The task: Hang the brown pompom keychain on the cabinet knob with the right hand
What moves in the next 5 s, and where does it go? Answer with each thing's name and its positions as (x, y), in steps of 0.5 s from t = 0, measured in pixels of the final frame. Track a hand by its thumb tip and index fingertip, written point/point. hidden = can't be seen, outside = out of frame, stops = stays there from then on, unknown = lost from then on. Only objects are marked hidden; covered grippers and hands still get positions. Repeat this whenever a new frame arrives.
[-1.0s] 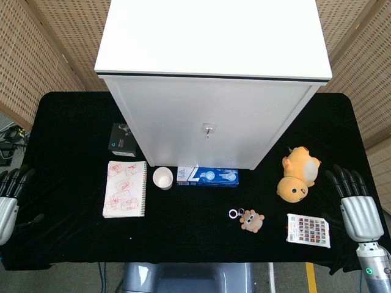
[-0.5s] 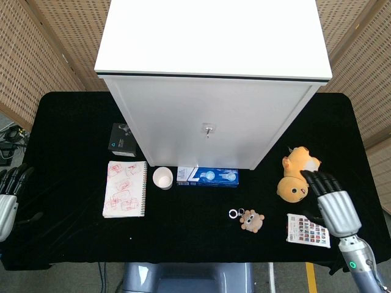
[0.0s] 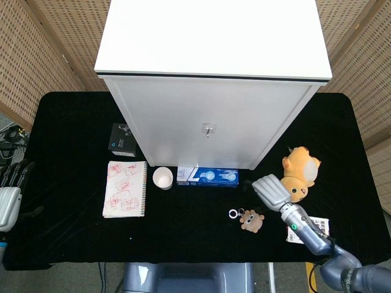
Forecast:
brown pompom keychain: (249, 220) (249, 220) (249, 220) (249, 220) (249, 220) (249, 220) (246, 219) (221, 209) (227, 189) (236, 179) (219, 162)
right hand: (243, 190)/(246, 183) (228, 201)/(230, 196) (229, 207)/(231, 203) (229, 210)/(231, 206) (229, 211)/(231, 207) (229, 212)/(231, 209) (227, 212)/(229, 209) (223, 203)/(219, 195) (230, 182)/(225, 176) (231, 170)/(225, 160) (220, 156)/(215, 148)

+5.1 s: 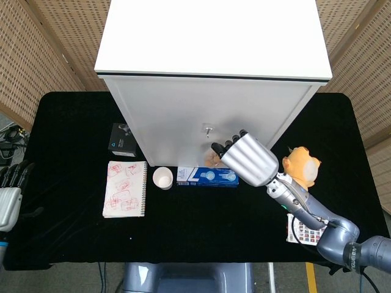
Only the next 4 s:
brown pompom keychain: (216, 159) (208, 151) (210, 154) (206, 152) stops
right hand: (218, 153)/(213, 145) (208, 147)/(203, 140) (200, 144)/(195, 137) (197, 143)/(192, 136) (195, 141)/(189, 133) (200, 142)/(195, 133) (239, 156)/(234, 145) (303, 185)/(298, 159) (326, 204)/(323, 161)

